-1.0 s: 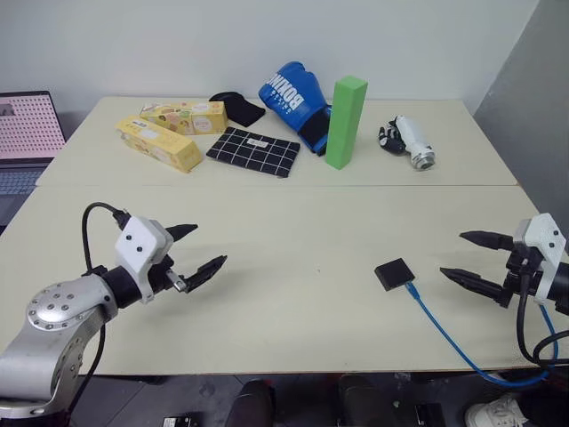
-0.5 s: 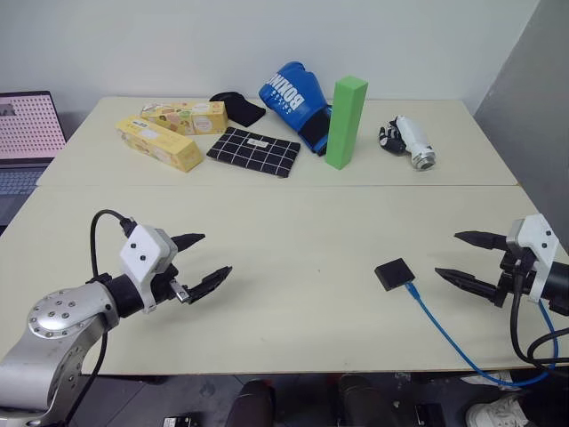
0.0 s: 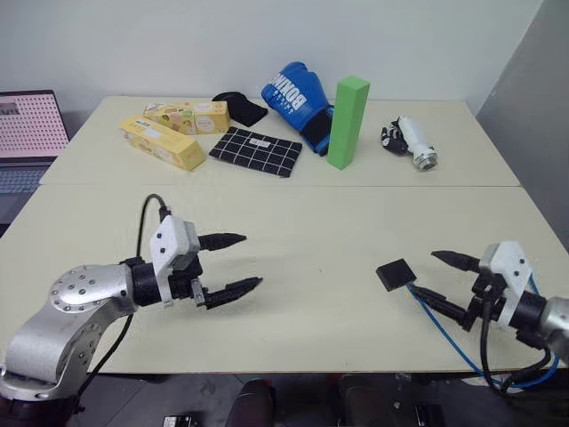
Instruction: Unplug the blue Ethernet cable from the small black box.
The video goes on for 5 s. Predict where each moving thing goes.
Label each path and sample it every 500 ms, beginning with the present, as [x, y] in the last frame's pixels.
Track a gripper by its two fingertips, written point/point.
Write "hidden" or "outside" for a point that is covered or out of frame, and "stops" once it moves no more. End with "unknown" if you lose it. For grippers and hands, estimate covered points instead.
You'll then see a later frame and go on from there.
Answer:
small black box: [395, 274] [395, 274] [395, 274] [393, 273] [357, 256] [320, 239] [288, 235] [280, 238] [280, 238] [285, 250] [290, 253]
blue Ethernet cable: [501, 382] [501, 382] [502, 382] [501, 381] [473, 340] [444, 300] [420, 271] [412, 265] [410, 264] [419, 268] [429, 268]
left gripper: [246, 238]/[263, 278] [265, 256]/[271, 304] [275, 270]/[273, 322] [283, 281]/[275, 336] [275, 259]/[275, 301] [266, 237]/[275, 266] [265, 222]/[277, 244] [281, 226]/[288, 241] [284, 234]/[287, 240] [288, 249]/[289, 255] [293, 253]/[293, 260]
right gripper: [431, 254]/[408, 286] [423, 267]/[405, 291] [418, 276]/[407, 290] [412, 284]/[407, 289] [375, 258]/[373, 264] [339, 232]/[338, 239] [308, 219]/[308, 228] [299, 219]/[300, 228] [298, 218]/[300, 228] [309, 219]/[309, 246] [309, 233]/[305, 262]

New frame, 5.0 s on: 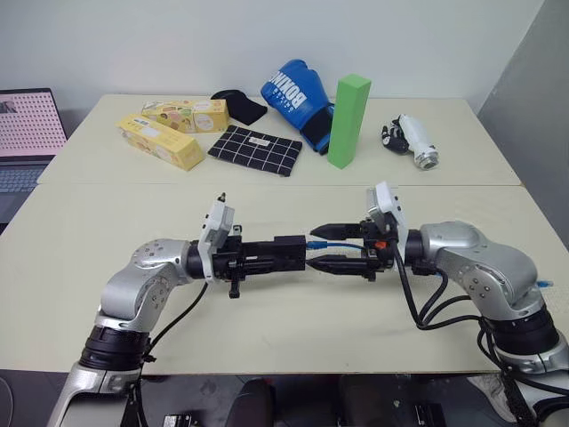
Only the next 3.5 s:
small black box: [290, 253] [290, 255] [292, 256] [281, 260] [270, 263] [245, 235] [167, 200] [164, 223]
blue Ethernet cable: [429, 268] [429, 271] [430, 273] [447, 275] [463, 276] stops
left gripper: [293, 253]/[293, 260] [293, 255]/[293, 262] [294, 256]/[294, 263] [283, 259]/[285, 266] [272, 261]/[275, 269] [246, 233]/[251, 240] [166, 195]/[175, 201] [157, 218]/[185, 220]
right gripper: [309, 233]/[305, 262] [307, 235]/[303, 262] [309, 246]/[308, 254] [332, 231]/[330, 237] [355, 216]/[353, 220] [370, 205]/[352, 222] [294, 209]/[285, 250] [292, 218]/[284, 258]

